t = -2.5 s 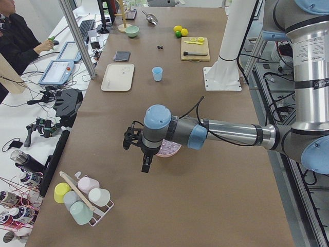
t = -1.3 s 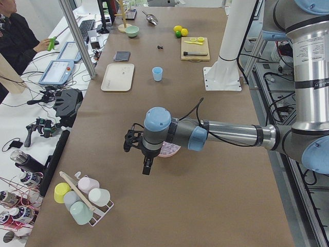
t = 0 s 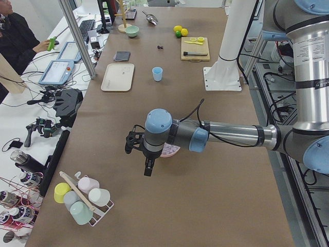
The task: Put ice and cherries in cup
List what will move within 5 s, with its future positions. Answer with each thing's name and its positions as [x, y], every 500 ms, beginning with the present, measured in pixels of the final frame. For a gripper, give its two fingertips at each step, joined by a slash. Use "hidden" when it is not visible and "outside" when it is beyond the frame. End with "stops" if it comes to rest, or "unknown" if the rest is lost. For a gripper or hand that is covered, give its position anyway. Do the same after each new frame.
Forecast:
robot's left gripper: [147, 173]/[151, 155] [147, 172]/[151, 154] [142, 166]/[146, 149] [141, 162]/[146, 145] [141, 157]/[147, 140] [135, 139]/[143, 125] [134, 133]/[144, 120] [135, 133]/[144, 120] [143, 137]/[152, 125] [154, 142]/[163, 131] [160, 144]/[167, 134]

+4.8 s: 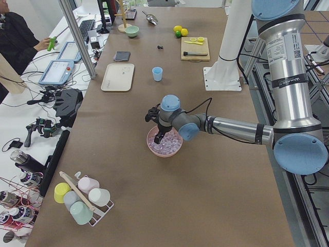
clear ice cube: [164, 147] [164, 147] [164, 147] [164, 147] [164, 147] [164, 147] [162, 146] [156, 139] [145, 120] [144, 95] [150, 71]
robot's left gripper: [159, 143]/[166, 132] [161, 144]/[167, 136] [162, 147]/[167, 139] [163, 148]/[169, 140] [165, 148]/[169, 142] [167, 147]/[169, 143] [167, 146]/[169, 142] [159, 144]/[162, 140] [148, 127]/[150, 123] [141, 89]/[143, 86] [151, 68]/[153, 65]

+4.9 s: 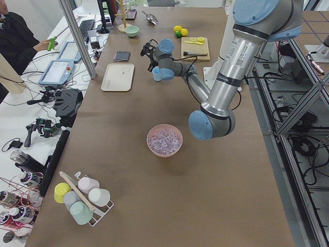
clear ice cube: [149, 71] [153, 69] [156, 69] [157, 70] hidden hidden hidden hidden hidden hidden hidden
robot's left gripper: [149, 70]/[151, 67] [153, 67]/[155, 64] [157, 69]/[159, 66] [157, 69]/[159, 66] [155, 71]/[160, 61] [150, 72]/[155, 63] [151, 95]/[158, 86] [152, 127]/[160, 116] [154, 140]/[161, 128] [154, 144]/[161, 132] [156, 145]/[164, 133]

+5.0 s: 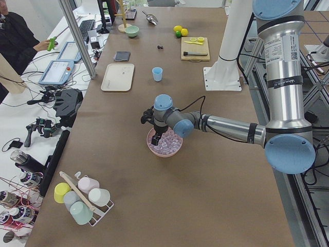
clear ice cube: [159, 145] [159, 145] [159, 145] [159, 145] [159, 145] [159, 145] [158, 144] [157, 141] [156, 137] [150, 113] [143, 86]
robot's left gripper: [156, 145]/[164, 133] [157, 147]/[165, 135] [159, 149]/[166, 137] [159, 149]/[167, 138] [160, 149]/[167, 138] [161, 149]/[166, 140] [163, 145]/[165, 142] [163, 143]/[165, 140] [160, 138]/[162, 135] [155, 117]/[157, 114] [147, 84]/[149, 82]

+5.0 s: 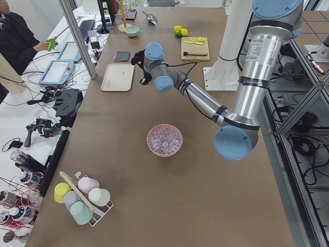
clear ice cube: [142, 84] [146, 78] [150, 73] [154, 67] [156, 69] hidden hidden hidden hidden hidden hidden
robot's left gripper: [147, 82]/[149, 79] [152, 65]/[154, 63] [153, 65]/[155, 63] [156, 68]/[157, 66] [157, 71]/[158, 69] [157, 71]/[158, 68] [154, 71]/[159, 62] [150, 80]/[156, 71] [154, 111]/[162, 101] [164, 139]/[170, 127] [162, 148]/[168, 136]

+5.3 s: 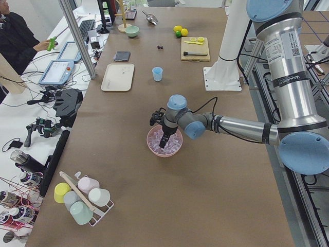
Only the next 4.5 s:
clear ice cube: [163, 149] [163, 149] [163, 149] [163, 149] [163, 149] [163, 147] [163, 145] [155, 123] [146, 97] [137, 72]
robot's left gripper: [162, 148]/[168, 137] [165, 148]/[170, 139] [163, 148]/[168, 141] [164, 150]/[168, 142] [164, 149]/[168, 143] [165, 147]/[167, 144] [163, 144]/[165, 140] [151, 136]/[153, 131] [134, 99]/[136, 95] [140, 69]/[142, 65]

